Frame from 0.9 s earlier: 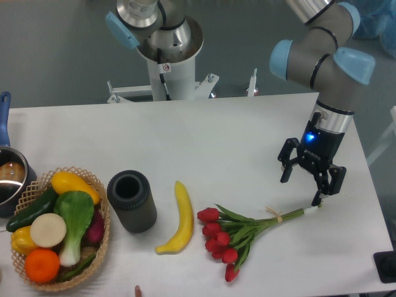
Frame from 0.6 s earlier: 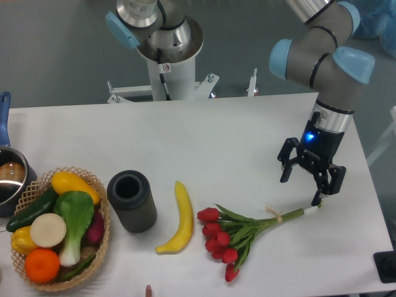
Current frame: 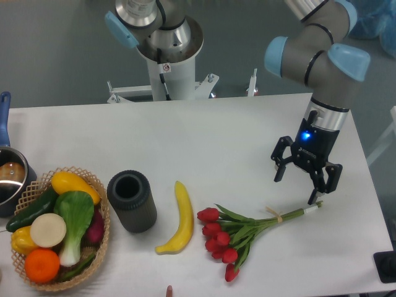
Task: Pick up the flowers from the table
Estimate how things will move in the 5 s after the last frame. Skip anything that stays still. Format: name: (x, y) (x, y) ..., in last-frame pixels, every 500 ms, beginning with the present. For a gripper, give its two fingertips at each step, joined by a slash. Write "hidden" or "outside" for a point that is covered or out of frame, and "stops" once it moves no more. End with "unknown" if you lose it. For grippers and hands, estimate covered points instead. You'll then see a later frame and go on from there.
gripper: (311, 202)/(279, 182) (282, 209)/(251, 187) (275, 203)/(240, 180) (275, 211)/(245, 189) (252, 227)/(226, 201) (261, 222)/(236, 197) (263, 217)/(239, 191) (264, 223)/(241, 197) (267, 231)/(245, 205) (270, 234)/(247, 208) (269, 235)/(248, 208)

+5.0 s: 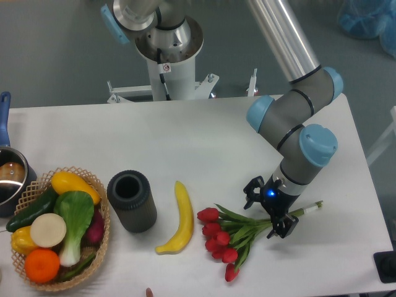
bouquet of red tulips: (241, 233) (241, 233) (241, 233) (241, 233) (241, 233) (241, 233) (241, 234) (240, 234) (239, 231) (238, 227) (231, 219)
gripper: (269, 235)/(248, 208) (270, 239)/(249, 212) (269, 239)/(249, 213) (266, 238)/(248, 214) (265, 237)/(248, 216) (264, 237)/(249, 217) (262, 236)/(249, 219) (260, 234)/(249, 221) (259, 232)/(251, 222) (262, 229)/(253, 219) (260, 218)/(251, 208)

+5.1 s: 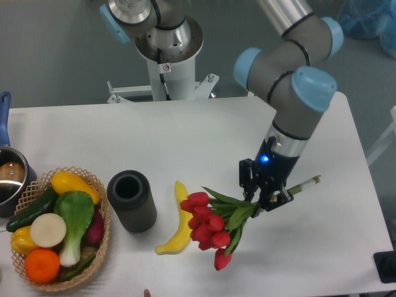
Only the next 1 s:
bouquet of red tulips: (227, 217) (205, 202) (197, 198)
gripper: (256, 215)/(246, 206) (235, 201)/(223, 192) (228, 201)/(215, 191)

